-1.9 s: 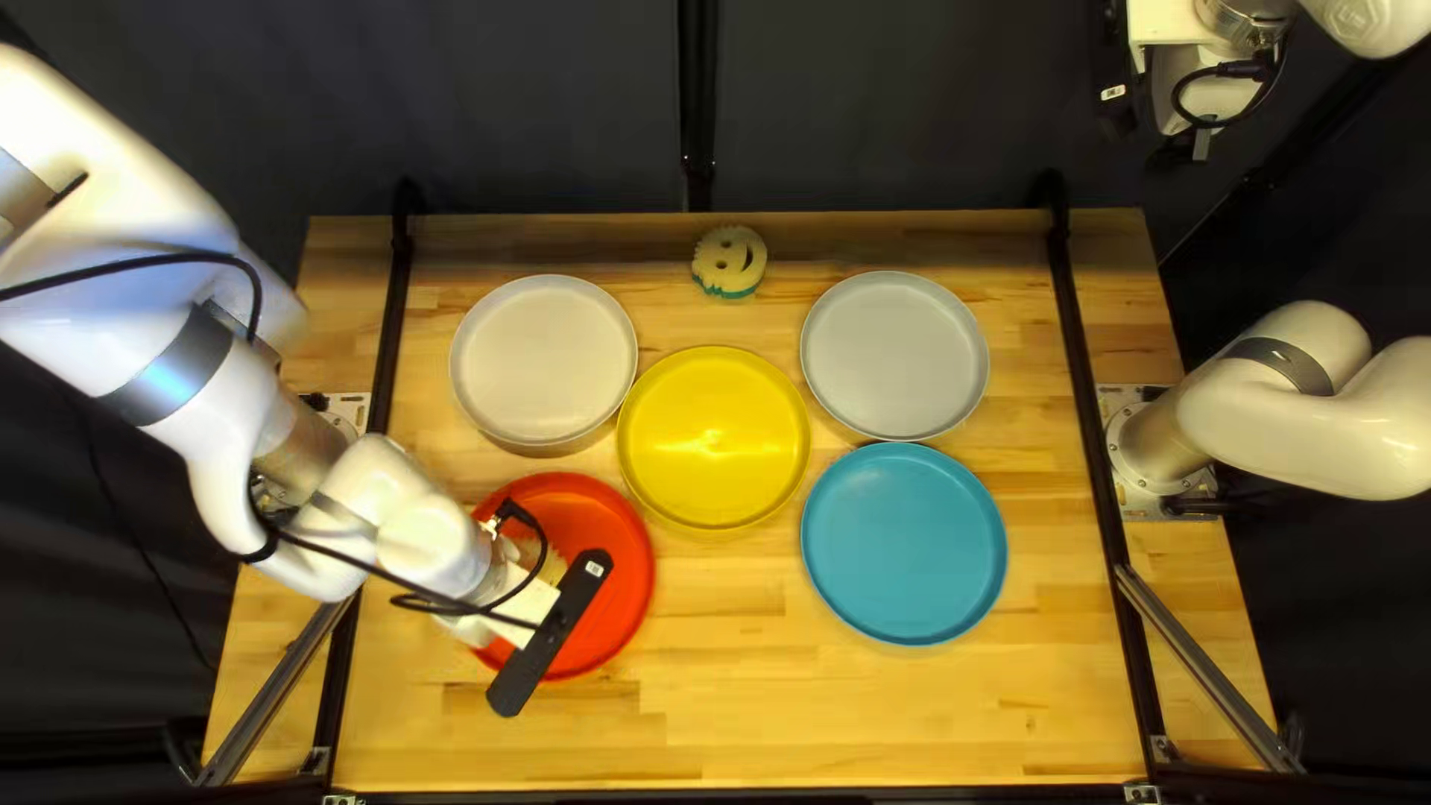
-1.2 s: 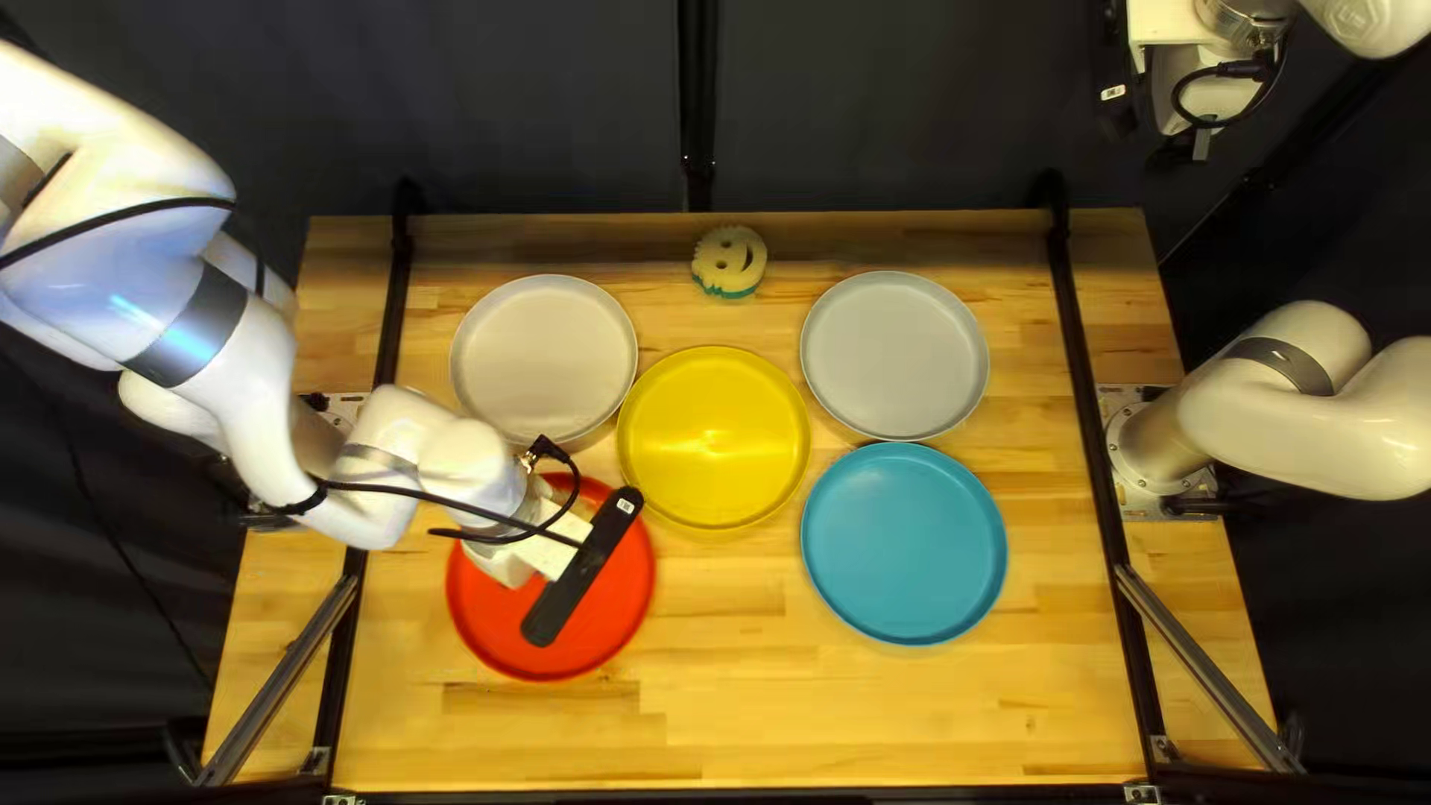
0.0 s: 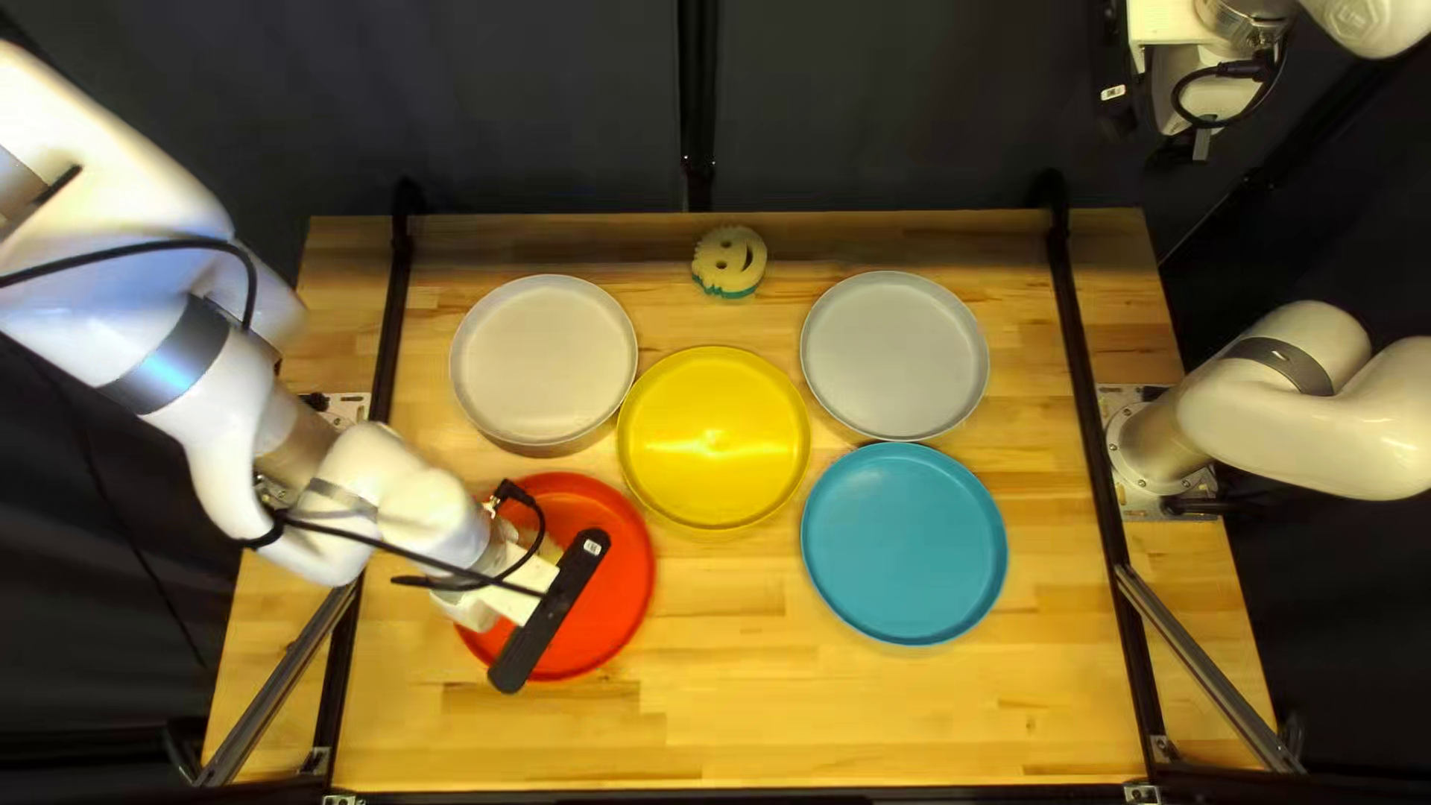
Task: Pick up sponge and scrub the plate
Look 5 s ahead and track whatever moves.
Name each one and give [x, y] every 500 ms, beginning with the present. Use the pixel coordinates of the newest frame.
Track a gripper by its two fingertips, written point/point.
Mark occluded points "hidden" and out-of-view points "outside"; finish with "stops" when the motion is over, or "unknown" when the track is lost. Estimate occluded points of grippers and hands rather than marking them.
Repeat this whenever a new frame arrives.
yellow smiley sponge: [541, 561] [560, 523] [561, 529] [560, 538] [559, 547] [557, 581] [540, 581] [557, 534] [584, 571] [580, 549] [579, 506]
robot's left gripper: [509, 603]/[509, 603] [532, 558]/[532, 558] [513, 579]/[513, 579] [495, 621]/[495, 621] [525, 582]/[525, 582] [536, 631]/[536, 631] [516, 628]/[516, 628] [531, 564]/[531, 564] [558, 599]/[558, 599] [560, 594]/[560, 594] [547, 526]/[547, 526]

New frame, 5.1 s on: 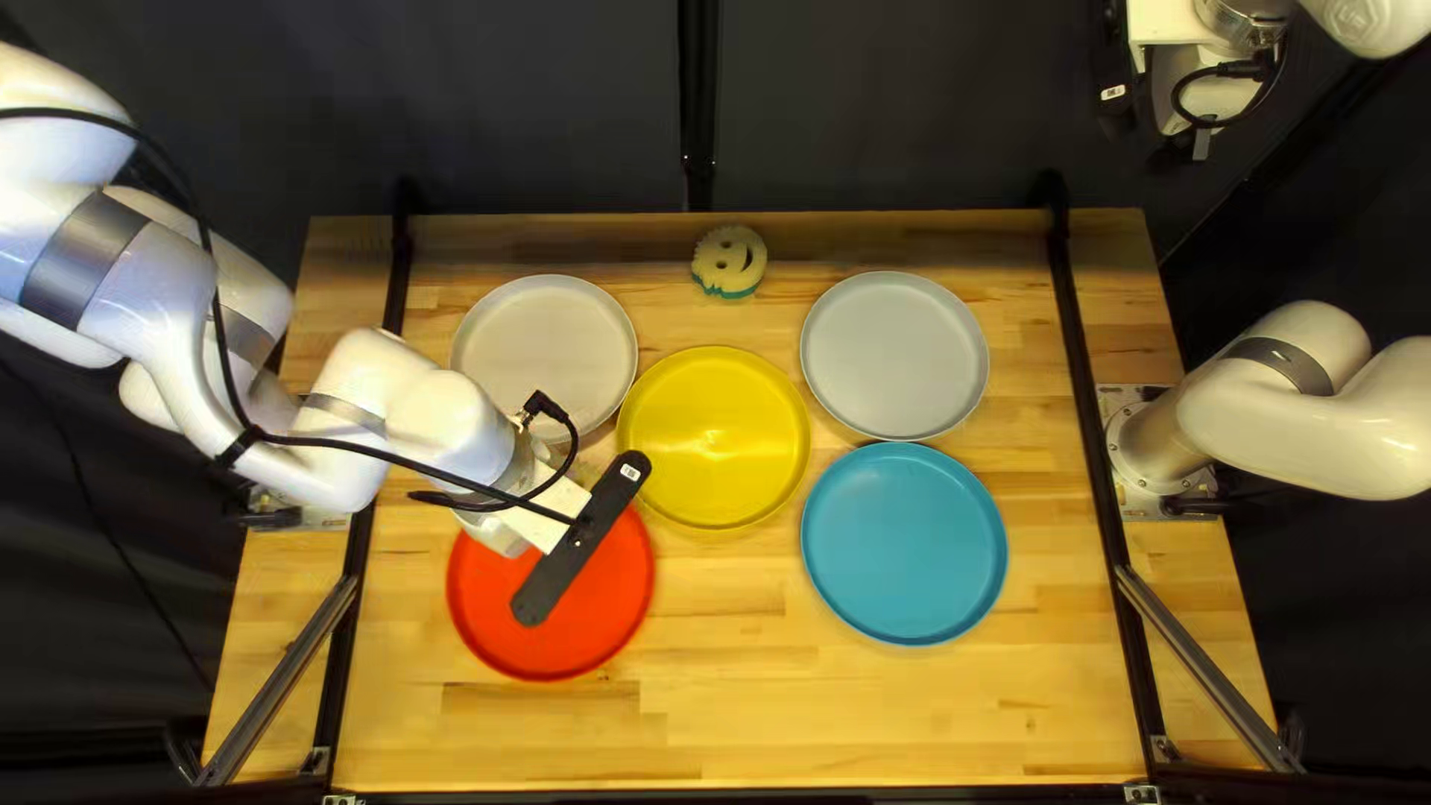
yellow smiley sponge: [579, 499] [589, 487] [589, 439] [572, 396] [568, 394] [579, 389] [587, 376] [587, 368] [582, 361] [576, 355] [561, 353]
robot's left gripper: [547, 525]/[547, 525] [552, 522]/[552, 522] [559, 450]/[559, 450] [542, 414]/[542, 414] [536, 408]/[536, 408] [548, 403]/[548, 403] [577, 376]/[577, 376] [545, 395]/[545, 395] [526, 402]/[526, 402] [558, 372]/[558, 372] [546, 368]/[546, 368]

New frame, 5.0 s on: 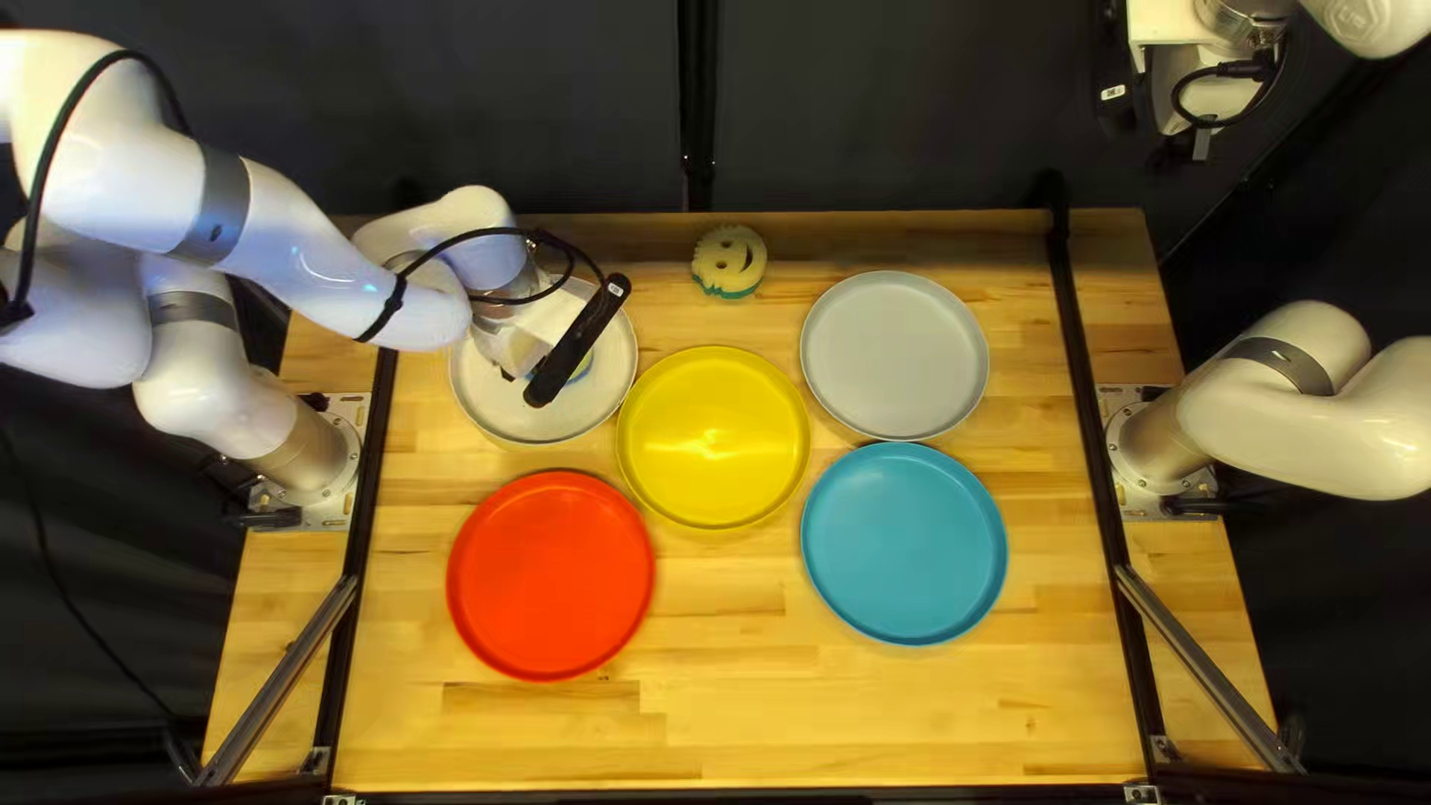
yellow smiley sponge: [561, 353] [540, 364] [530, 360] [537, 349] [543, 338] [537, 344] [535, 346] [551, 331] [541, 350] [529, 372] [541, 378]
robot's left gripper: [544, 369]/[544, 369] [518, 386]/[518, 386] [506, 384]/[506, 384] [534, 357]/[534, 357] [523, 355]/[523, 355] [501, 380]/[501, 380] [513, 366]/[513, 366] [535, 343]/[535, 343] [518, 369]/[518, 369] [504, 401]/[504, 401] [516, 407]/[516, 407]

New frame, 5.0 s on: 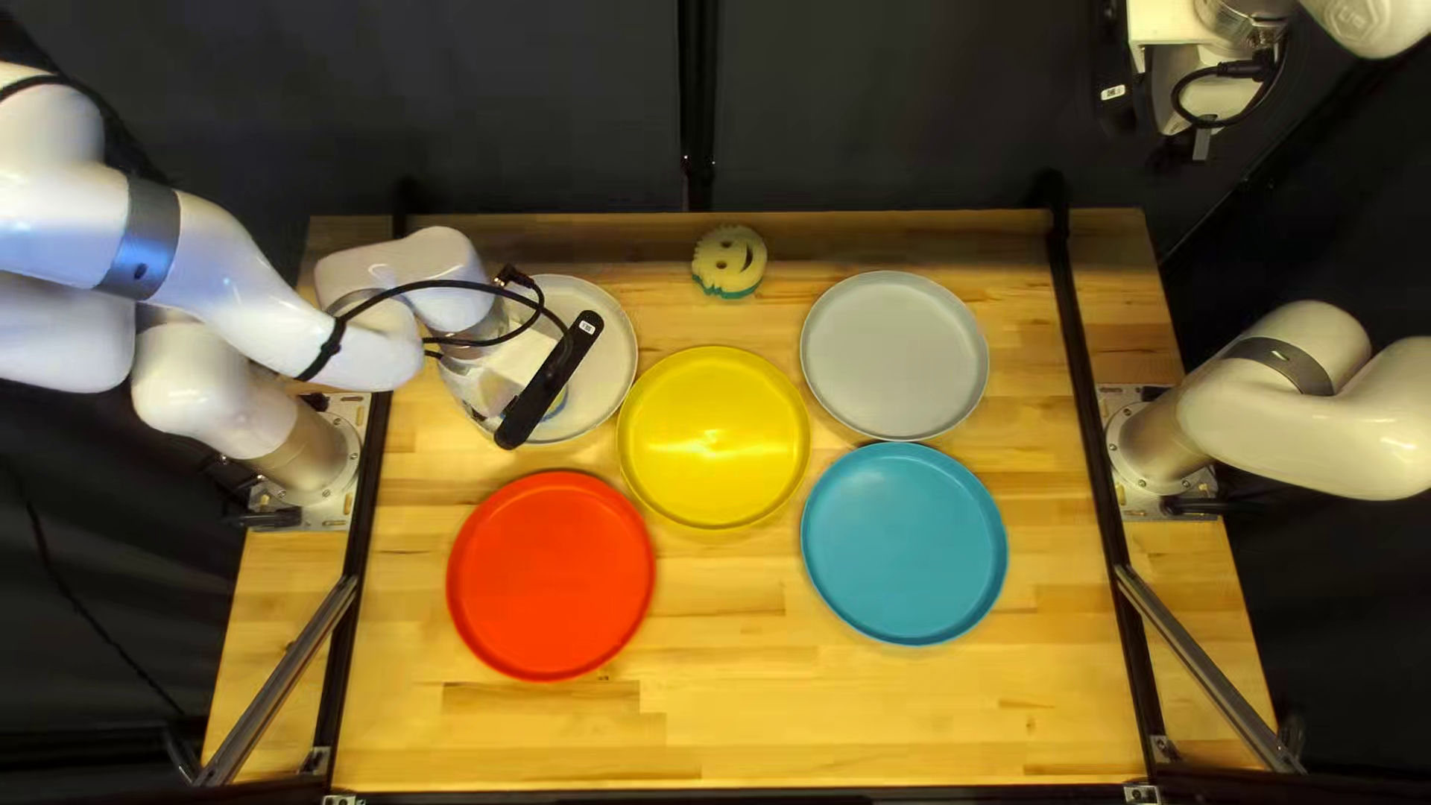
yellow smiley sponge: [539, 380] [566, 358] [580, 363] [618, 396] [669, 433] [682, 451] [689, 459] [672, 431] [693, 446] [716, 472] [715, 451]
robot's left gripper: [514, 407]/[514, 407] [546, 374]/[546, 374] [554, 375]/[554, 375] [596, 408]/[596, 408] [641, 447]/[641, 447] [655, 463]/[655, 463] [667, 478]/[667, 478] [641, 438]/[641, 438] [667, 460]/[667, 460] [694, 489]/[694, 489] [689, 456]/[689, 456]

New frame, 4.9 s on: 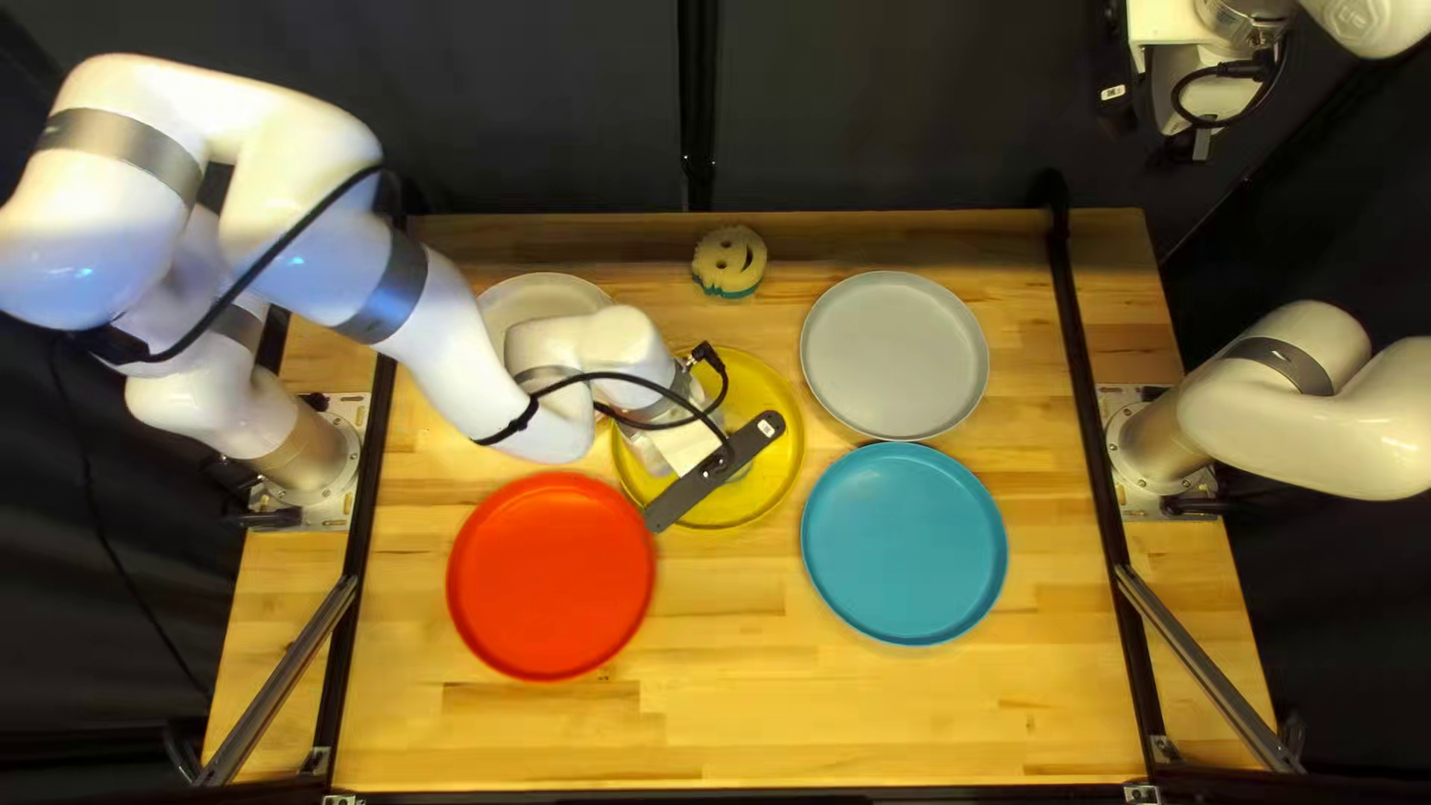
yellow smiley sponge: [718, 456] [703, 424] [726, 437] [737, 433] [745, 423] [753, 438] [746, 460] [720, 444] [700, 420] [714, 473] [729, 526]
robot's left gripper: [695, 467]/[695, 467] [670, 423]/[670, 423] [696, 439]/[696, 439] [718, 466]/[718, 466] [714, 424]/[714, 424] [727, 438]/[727, 438] [723, 473]/[723, 473] [687, 438]/[687, 438] [669, 425]/[669, 425] [688, 476]/[688, 476] [689, 492]/[689, 492]

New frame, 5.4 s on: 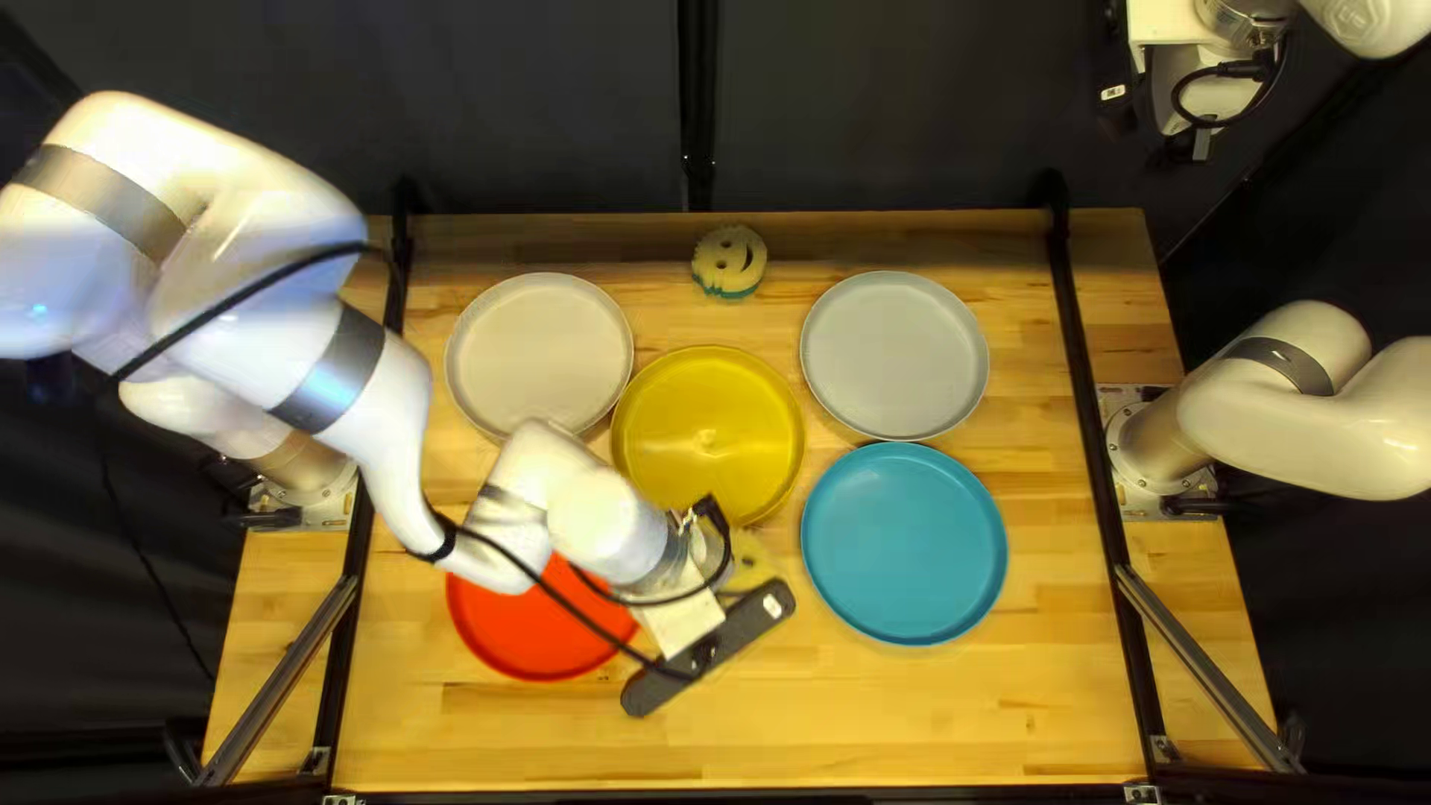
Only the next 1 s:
yellow smiley sponge: [740, 568] [739, 611] [732, 626]
robot's left gripper: [703, 590]/[703, 590] [718, 629]/[691, 646] [738, 603]/[670, 648]

